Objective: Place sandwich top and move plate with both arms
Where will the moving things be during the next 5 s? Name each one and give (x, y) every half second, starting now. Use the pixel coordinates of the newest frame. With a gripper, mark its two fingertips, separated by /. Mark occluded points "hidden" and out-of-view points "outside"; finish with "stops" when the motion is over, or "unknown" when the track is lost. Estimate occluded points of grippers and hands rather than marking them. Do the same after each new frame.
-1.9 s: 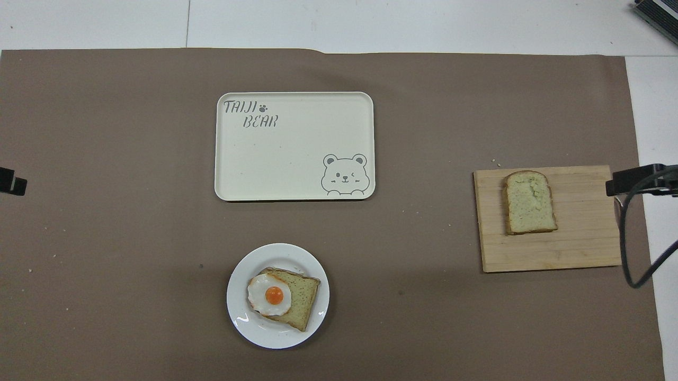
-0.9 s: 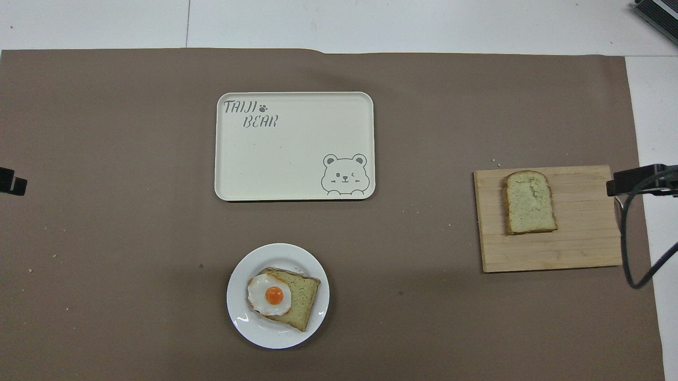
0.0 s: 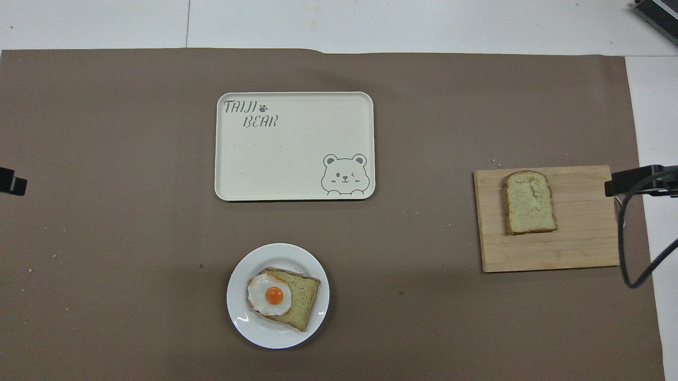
plain bread slice: (530, 202) (530, 202) (530, 202) (530, 202) (530, 202) (530, 202) (530, 202) (527, 201) (524, 200) (515, 194) (492, 191)
robot's right gripper: (672, 190)/(611, 189) (667, 184)/(607, 182) (655, 182)/(598, 180) (635, 186)/(583, 183) (606, 184)/(562, 180) (585, 190)/(547, 190) (564, 197)/(531, 195) (548, 199)/(542, 198) (545, 194)/(545, 194) (544, 185)/(543, 185) (519, 181)/(519, 181)

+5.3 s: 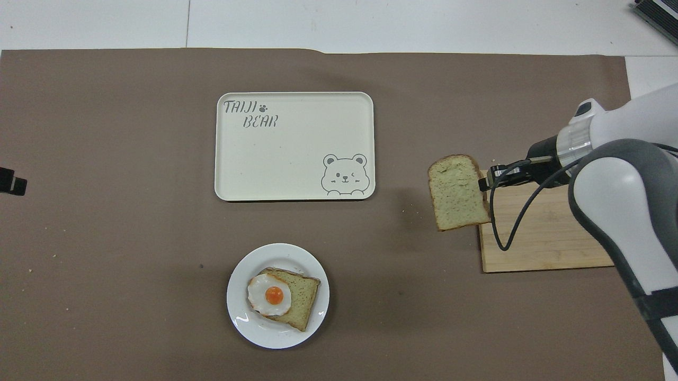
plain bread slice: (459, 193) (377, 222) (331, 250) (283, 270) (273, 280) (274, 286) stops
robot's right gripper: (482, 185)/(482, 185) (393, 216)/(392, 216) (340, 243)/(339, 243) (296, 264)/(295, 264) (282, 279)/(281, 279) (290, 282)/(289, 282) (316, 254)/(284, 258) (372, 205)/(328, 214) (444, 176)/(395, 180) (518, 169)/(464, 168) (578, 170)/(519, 163)

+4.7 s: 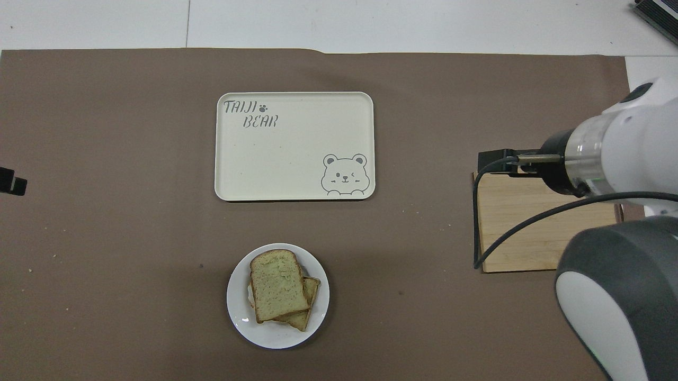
plain bread slice: (279, 286) (279, 286) (279, 286) (279, 286) (279, 286) (279, 286) (279, 286) (279, 286) (281, 283) (274, 263) (268, 220)
white round plate: (278, 295) (278, 295) (278, 295) (278, 295) (278, 295) (278, 295) (278, 295) (278, 296) (280, 294) (273, 273) (268, 231)
bread slice with fried egg: (285, 298) (285, 298) (285, 298) (285, 298) (285, 298) (285, 298) (285, 298) (285, 299) (287, 297) (281, 276) (275, 233)
robot's left gripper: (17, 185)/outside (17, 185)/outside (17, 185)/outside (41, 202)/outside (141, 249)/(102, 245) (202, 268)/(174, 266) (227, 292)/(208, 287) (235, 289)/(223, 286) (238, 295)/(238, 295) (237, 289)/(236, 289) (216, 236)/(215, 236)
robot's right gripper: (539, 169)/(483, 166) (606, 175)/(547, 165) (660, 185)/(602, 170) (652, 186)/(594, 174) (664, 187)/(606, 177) (671, 191)/(613, 181) (671, 197)/(612, 191) stops

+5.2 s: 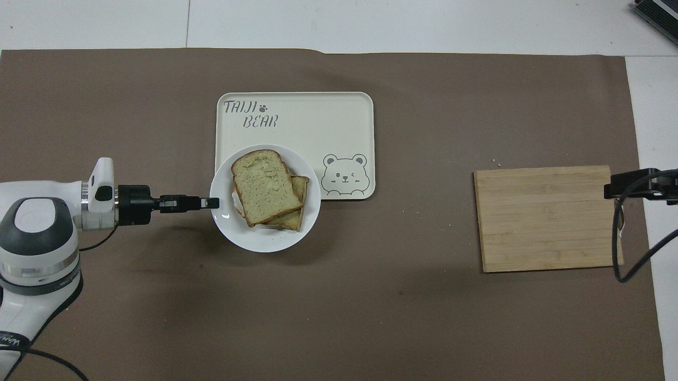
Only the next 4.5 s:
plain bread slice: (265, 187) (283, 130) (289, 130) (292, 134) stops
white round plate: (265, 198) (282, 142) (289, 141) (292, 145) stops
bread slice with fried egg: (272, 200) (290, 143) (296, 142) stops
robot's left gripper: (218, 204)/(218, 204) (236, 147)/(236, 148) (253, 145)/(252, 146) (255, 147)/(247, 152) (231, 139)/(214, 143) (141, 140)/(96, 130) (64, 178)/(8, 167) (33, 187)/outside (33, 186)/outside (27, 185)/outside

